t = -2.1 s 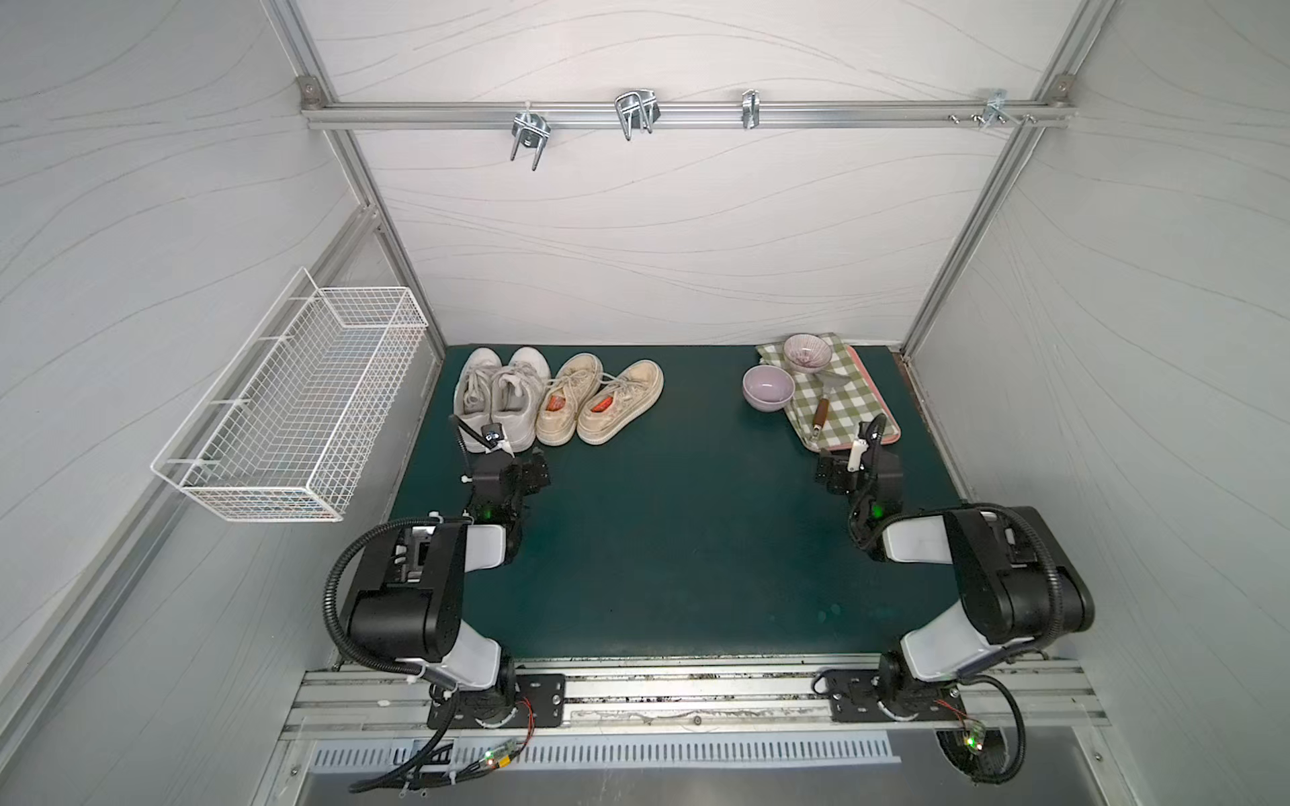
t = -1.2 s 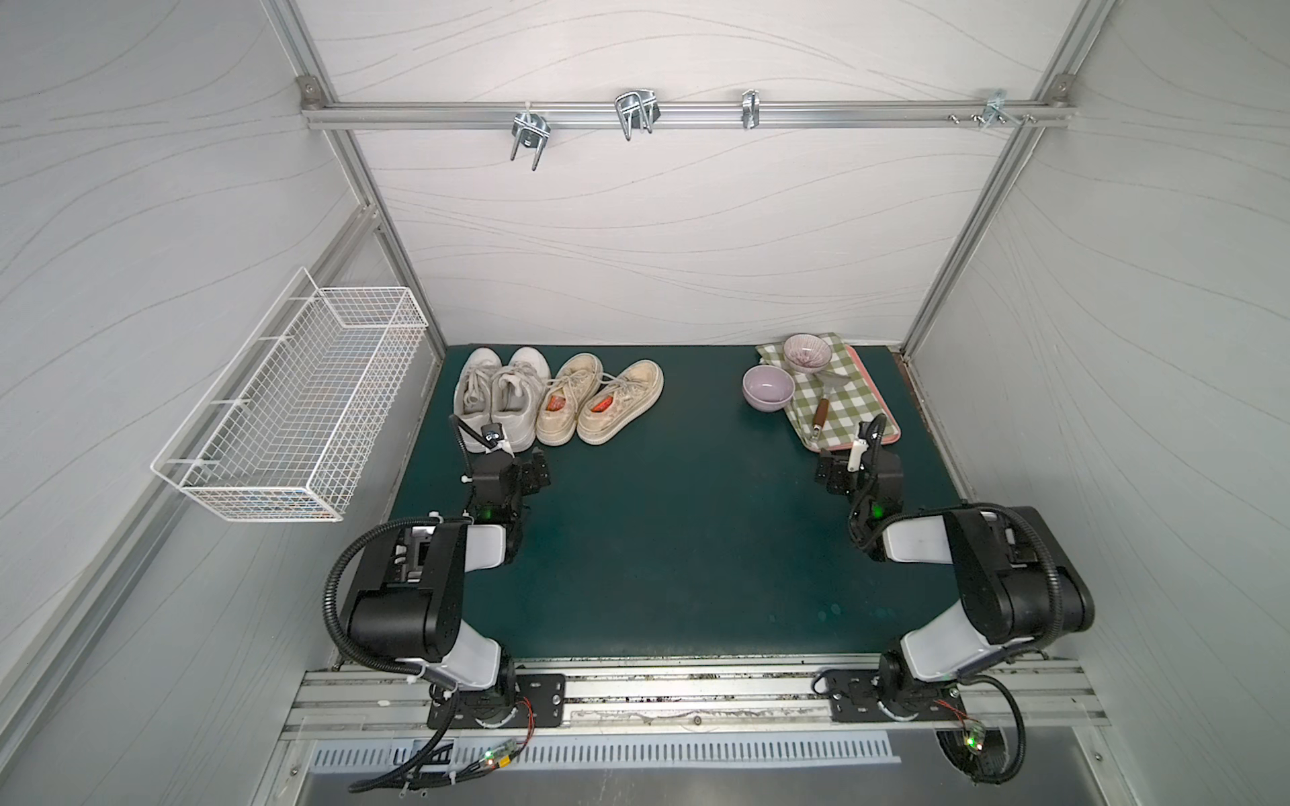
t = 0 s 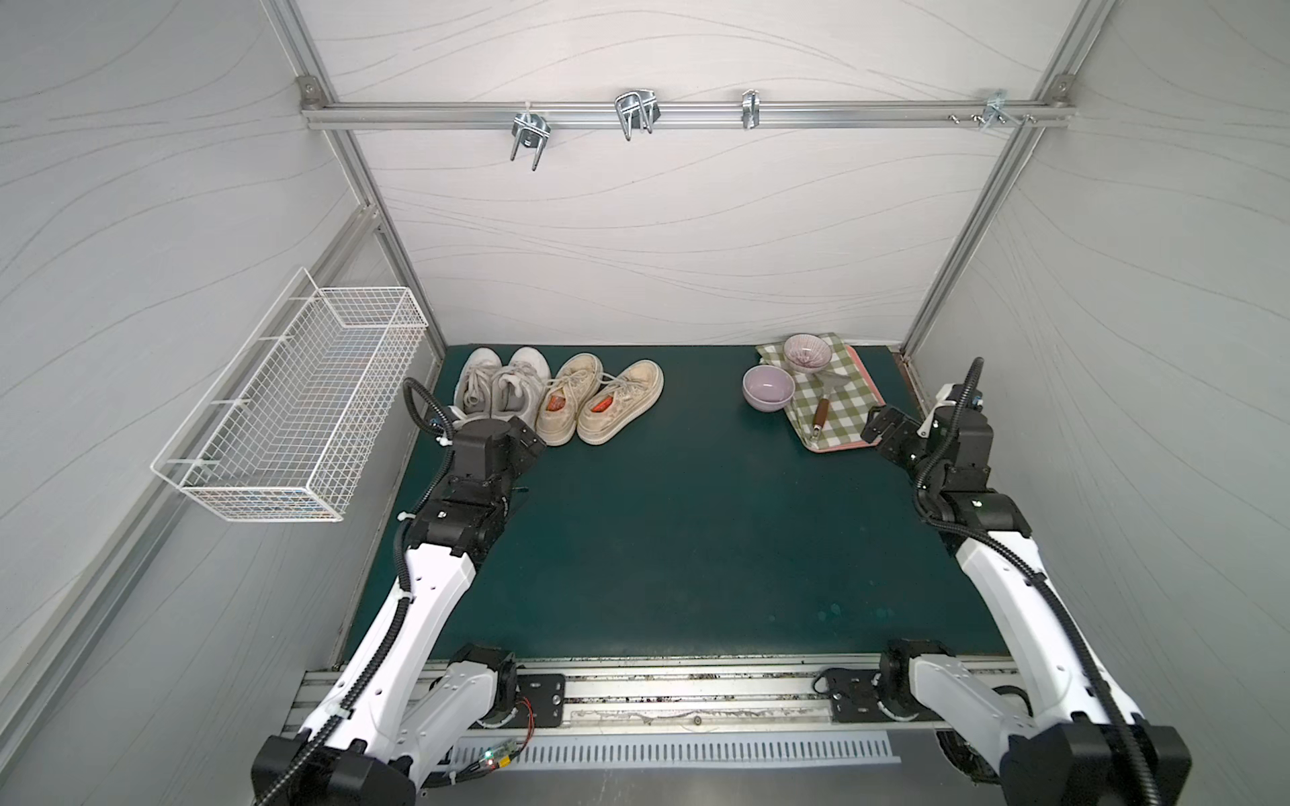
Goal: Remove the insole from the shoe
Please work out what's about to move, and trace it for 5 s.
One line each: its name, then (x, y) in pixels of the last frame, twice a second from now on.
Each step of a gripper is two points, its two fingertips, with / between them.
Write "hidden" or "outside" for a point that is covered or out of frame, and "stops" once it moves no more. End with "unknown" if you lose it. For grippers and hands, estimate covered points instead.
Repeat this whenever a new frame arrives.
beige lace-up sneaker: (621, 401) (621, 401) (621, 401) (621, 401) (623, 405) (635, 440) (665, 500) (706, 517) stops
orange insole: (615, 403) (615, 403) hidden hidden hidden (631, 442) (663, 504) (704, 523) (718, 526) stops
left gripper: (526, 433)/(542, 447) (593, 411)/(609, 421) (603, 407)/(620, 413) (613, 403)/(630, 406) (624, 405)/(638, 405) (641, 437)/(653, 437) (675, 502)/(685, 502) (708, 521)/(715, 529) (711, 519)/(712, 538) stops
right gripper: (879, 415)/(863, 431) (832, 437)/(818, 455) (822, 454)/(811, 474) (811, 471)/(804, 493) (803, 482)/(799, 504) (807, 490)/(803, 512) (808, 508)/(806, 532) (804, 516)/(800, 539) (787, 523)/(784, 548) (760, 530)/(760, 556) (744, 522)/(746, 546)

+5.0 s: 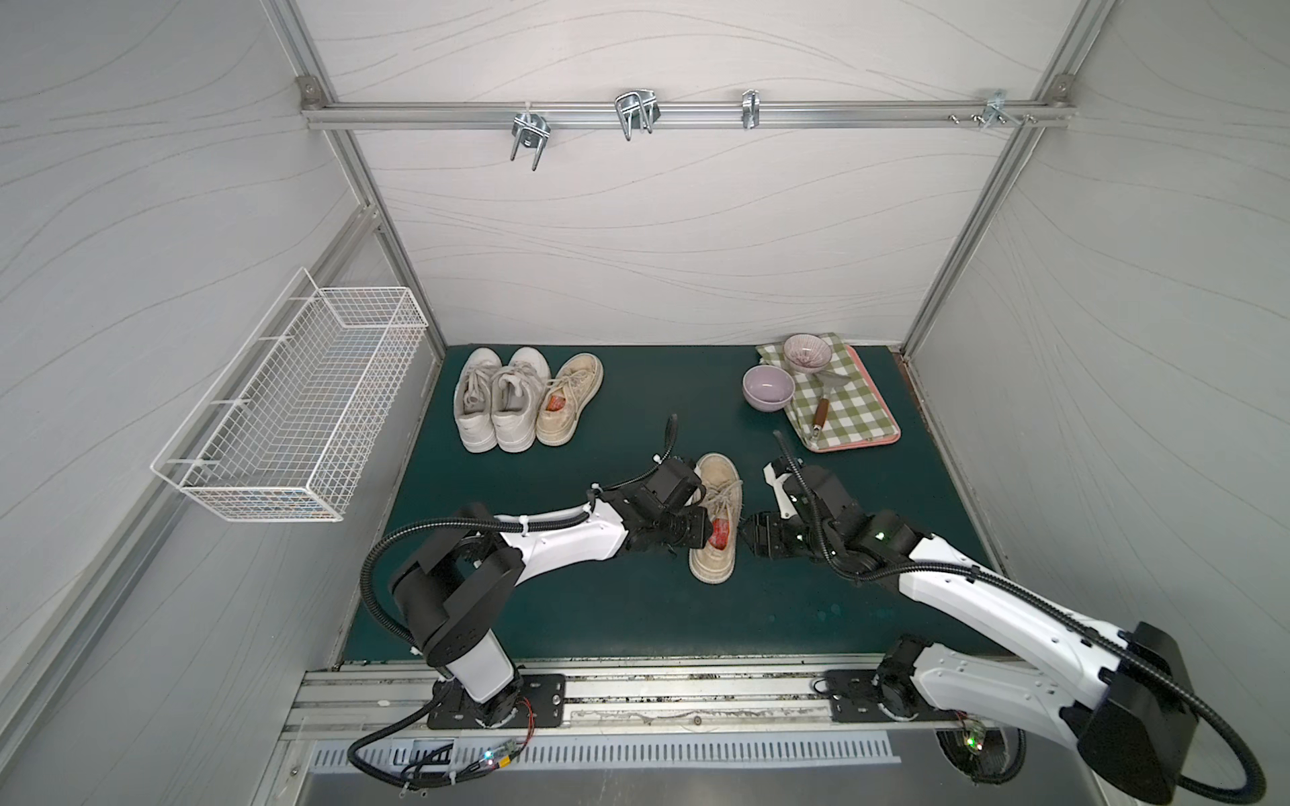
right gripper: (744, 522)/(746, 546) (725, 519)/(728, 537) (723, 517)/(725, 533) (728, 516)/(730, 532) (732, 516)/(733, 532) (730, 514)/(730, 531) (726, 514)/(726, 529) (730, 517)/(730, 525) (752, 511)/(752, 518) (774, 505)/(774, 511) (793, 497)/(793, 503)

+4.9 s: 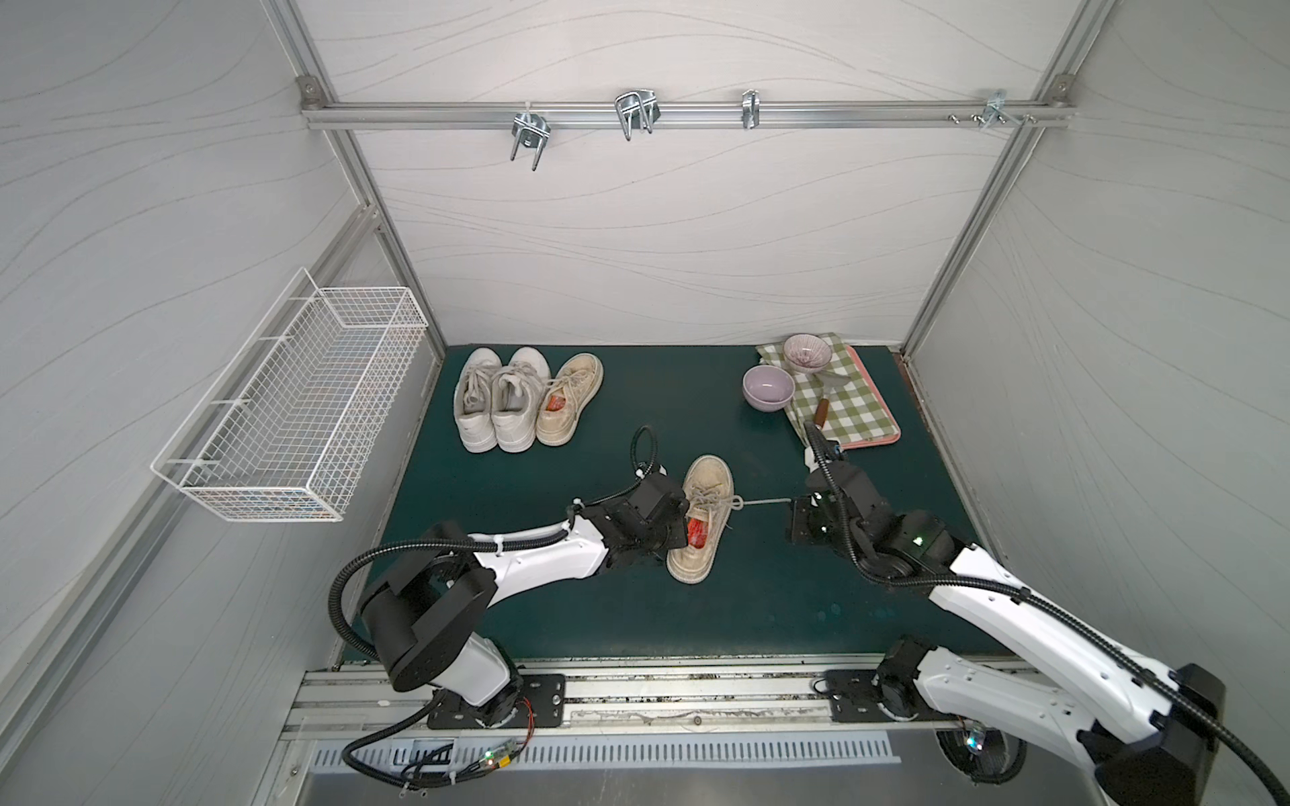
right gripper: (792, 500)/(792, 506) (790, 481)/(790, 487) (764, 460)/(766, 469) (760, 490)/(760, 512) (738, 500)/(740, 520) (734, 503)/(736, 517) (753, 501)/(753, 509) (800, 492)/(800, 498) (807, 496)/(809, 517) (753, 506)/(757, 527) (731, 510)/(735, 530)

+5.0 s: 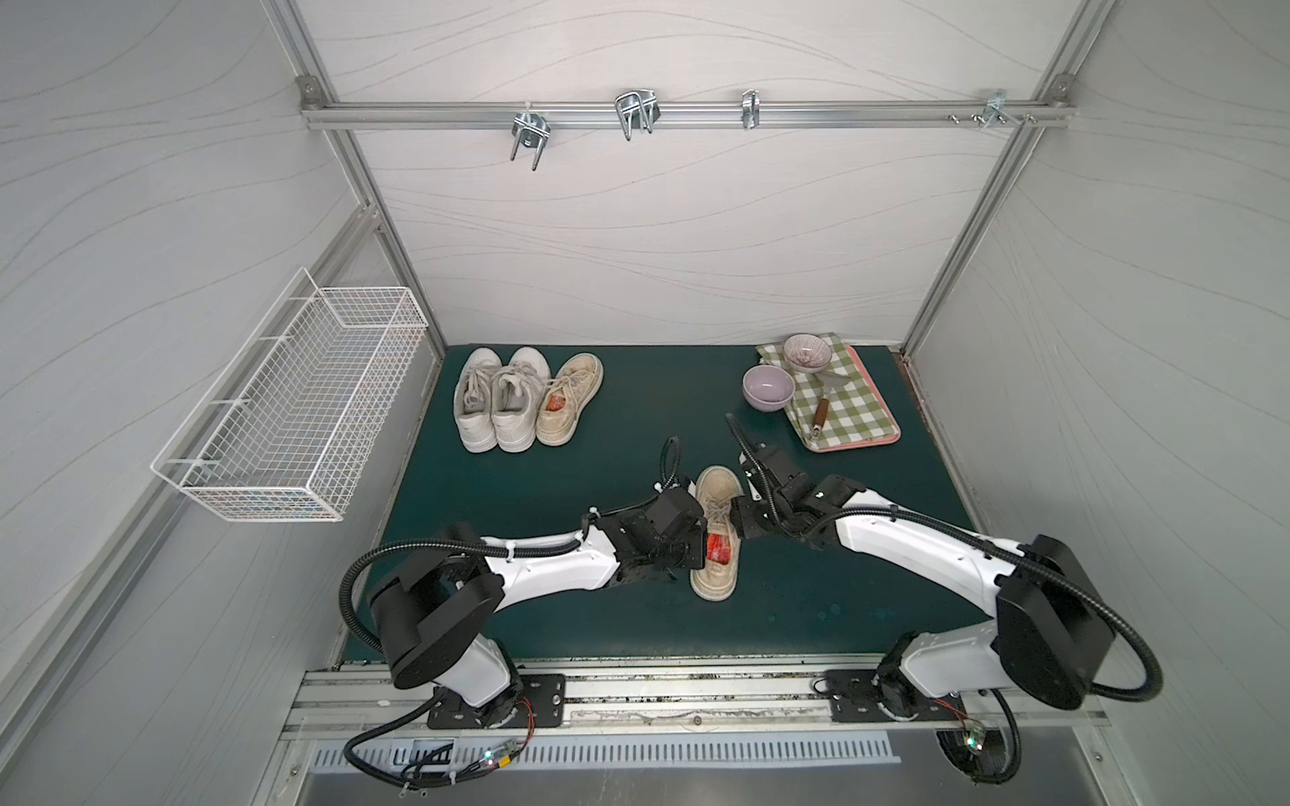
right gripper: (732, 510)/(736, 530) (720, 510)/(724, 530) (720, 510)/(726, 528) (731, 510)/(735, 530) (735, 502)/(739, 520) (734, 493)/(737, 506) (728, 490)/(730, 501) (730, 471)/(731, 482) (752, 423)/(745, 443) (745, 483)/(744, 507) (727, 527)/(731, 547)

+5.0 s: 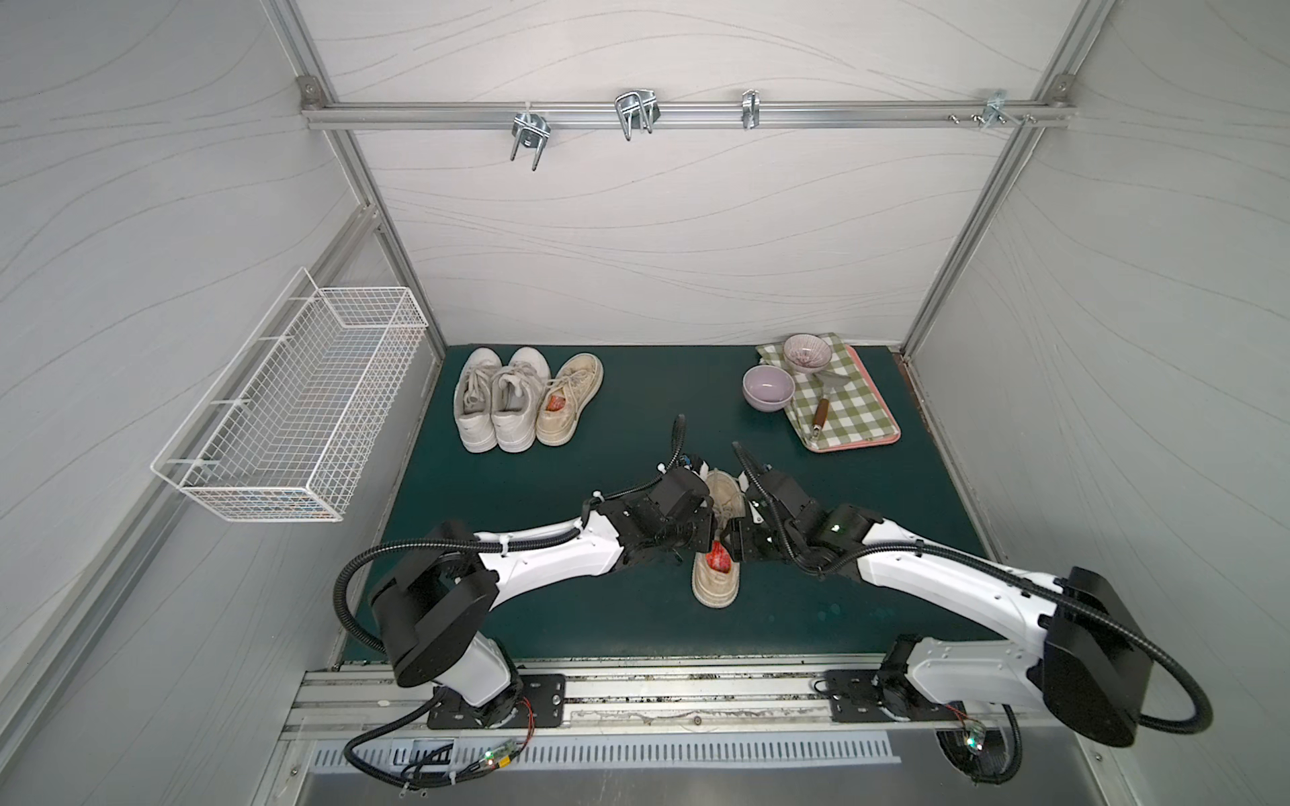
right gripper: (726, 530)/(730, 550) (728, 528)/(732, 548) (730, 530)/(734, 548) (732, 533)/(735, 547) (734, 536)/(736, 546) (762, 518)/(762, 526) (752, 526)/(754, 544) (746, 526)/(748, 543) stops

